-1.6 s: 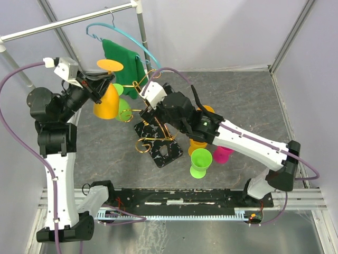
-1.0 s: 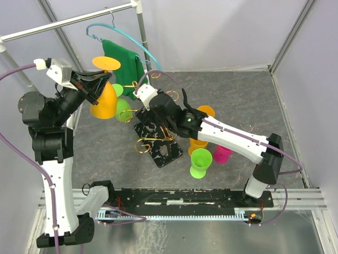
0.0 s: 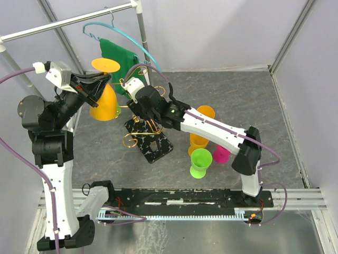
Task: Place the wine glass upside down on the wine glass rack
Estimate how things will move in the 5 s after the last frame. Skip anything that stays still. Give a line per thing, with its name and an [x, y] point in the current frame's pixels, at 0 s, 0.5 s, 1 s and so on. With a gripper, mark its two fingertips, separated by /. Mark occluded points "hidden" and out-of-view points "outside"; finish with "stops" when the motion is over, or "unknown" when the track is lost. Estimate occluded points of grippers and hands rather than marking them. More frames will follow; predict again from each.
orange wine glass: [104, 97] [104, 98] [105, 99] [106, 109] [108, 119] [111, 129] [114, 131] [113, 121] [109, 104] [110, 93] [105, 72]
gold wine glass rack with black base: [144, 121] [142, 116] [139, 112] [140, 111] [142, 109] stops
green wine glass: [110, 103] [107, 98] [104, 92] [104, 91] [105, 89] [104, 92] [104, 95] stops
robot's left gripper: [108, 73]/[109, 73] [108, 73]/[108, 73] [108, 75]/[109, 76] [110, 84]/[111, 84] [109, 96]/[109, 96] [113, 109]/[113, 109] [116, 114]/[117, 114] [111, 93]/[111, 94] [108, 77]/[109, 78] [111, 70]/[111, 70] [89, 54]/[90, 53]
robot's right gripper: [137, 111]/[146, 103] [133, 106]/[142, 98] [135, 100]/[144, 92] [142, 92]/[151, 84] [141, 94]/[150, 86] [140, 102]/[152, 91] [142, 97]/[155, 84] [151, 87]/[167, 74] [161, 82]/[178, 69] [165, 91]/[181, 78] [156, 88]/[168, 72]

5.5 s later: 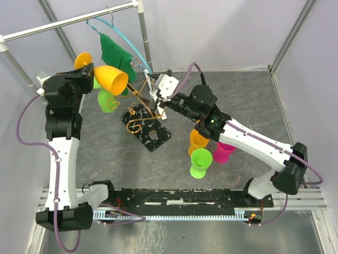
orange wine glass: [107, 77] [110, 88] [112, 91] [111, 87] [140, 78] [210, 53] [225, 79] [227, 100] [225, 110] [225, 112] [224, 113]
robot's left gripper: [92, 65]/[92, 65] [97, 76]/[97, 76] [99, 81]/[99, 80] [103, 91]/[97, 75] [93, 102]/[96, 87] [87, 104]/[100, 92] [68, 90]/[86, 78] [61, 94]/[79, 81] [59, 97]/[77, 84] stops
robot's right gripper: [136, 94]/[147, 75] [126, 95]/[134, 78] [125, 86]/[125, 86] [126, 80]/[126, 80] [153, 72]/[153, 72] [226, 47]/[226, 47] [240, 75]/[240, 75] [238, 96]/[238, 96] [235, 103]/[235, 103] [232, 104]/[237, 103] [230, 88]/[237, 86]

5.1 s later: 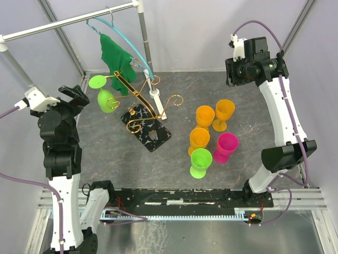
gold wine glass rack with black base: [144, 111] [144, 111] [144, 111] [144, 111] [144, 111] [144, 111] [144, 111] [144, 111] [144, 111] [146, 112] [151, 114]
green wine glass: [104, 96] [104, 96] [104, 96] [104, 96] [104, 96] [104, 96] [104, 96] [104, 96] [104, 96] [110, 93] [123, 88]
light blue hanger: [121, 42] [121, 42] [121, 42] [121, 42] [121, 42] [121, 42] [121, 42] [121, 42] [121, 42] [124, 42] [129, 42]
green cloth: [117, 62] [117, 62] [117, 62] [117, 62] [117, 62] [117, 62] [117, 62] [117, 62] [117, 62] [122, 62] [129, 63]
robot's left gripper: [59, 99]/[77, 85] [57, 85]/[76, 71] [59, 77]/[77, 64] [66, 80]/[84, 67] [71, 84]/[89, 73] [75, 83]/[92, 72] [73, 85]/[90, 74] [75, 86]/[93, 76] stops
robot's right gripper: [226, 83]/[234, 81] [186, 46]/[199, 41] [156, 45]/[170, 37] [145, 48]/[159, 39] [149, 59]/[164, 50] [170, 65]/[188, 54] [150, 108]/[162, 93] [139, 110]/[153, 95] [142, 112]/[156, 98] [143, 115]/[157, 102] [154, 127]/[168, 114]

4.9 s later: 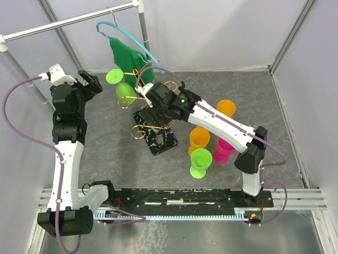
gold wine glass rack with black base: [151, 113] [154, 117] [158, 124] [159, 125] [161, 127] [162, 129] [163, 131] [165, 133] [166, 134] [167, 136] [168, 137]
green wine glass: [123, 88] [123, 94] [125, 100] [127, 101] [128, 103] [130, 104] [131, 106] [133, 107] [134, 108] [136, 110] [137, 111]
light blue hanger: [129, 42] [121, 41] [120, 40] [120, 41] [121, 42] [121, 42] [122, 43] [122, 44] [122, 45] stops
green cloth: [130, 63] [119, 64] [120, 66] [121, 66] [121, 66] [122, 66] [122, 66] [122, 67] stops
robot's left gripper: [78, 87]/[95, 77] [78, 87]/[96, 77] [78, 87]/[96, 77] [78, 87]/[96, 77] [79, 87]/[96, 77] [66, 93]/[84, 82] [53, 81]/[74, 71] [33, 92]/[54, 79] [25, 97]/[44, 83] [31, 90]/[50, 78] [44, 85]/[62, 76]
robot's right gripper: [154, 127]/[168, 114] [158, 131]/[171, 118] [169, 141]/[183, 127] [179, 149]/[194, 135] [179, 145]/[195, 131] [168, 124]/[185, 108] [181, 129]/[197, 113] [187, 132]/[203, 115] [186, 134]/[202, 117] [184, 135]/[199, 118] [183, 135]/[198, 118]

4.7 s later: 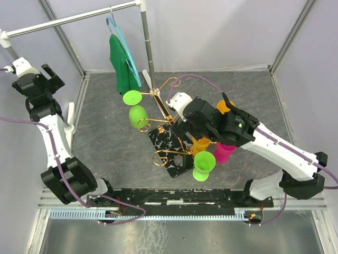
light blue hanger: [123, 46] [125, 46] [128, 46] [130, 46] [133, 46] [135, 46] [138, 46] [140, 46] [142, 46] [145, 45] [147, 45]
green cloth: [124, 67] [126, 66] [128, 66] [130, 66] [133, 65] [135, 65] [137, 64] [139, 64] [141, 64] [144, 63] [146, 63]
white and silver clothes rail: [90, 53] [92, 53] [94, 53] [96, 53] [98, 53] [101, 53] [103, 53] [105, 53] [107, 53] [109, 53] [112, 53]
robot's left gripper: [37, 87]/[55, 76] [54, 82]/[72, 74] [66, 79]/[85, 73] [75, 79]/[94, 73] [79, 78]/[98, 73] [78, 76]/[97, 71] [80, 76]/[99, 71] [80, 76]/[99, 71] stops
robot's right gripper: [183, 135]/[198, 118] [183, 134]/[198, 117] [178, 126]/[193, 108] [162, 82]/[178, 65] [149, 63]/[162, 49] [140, 52]/[154, 40] [145, 48]/[160, 37] [146, 48]/[162, 38] [151, 47]/[168, 38] [156, 49]/[173, 40] [164, 50]/[180, 41]

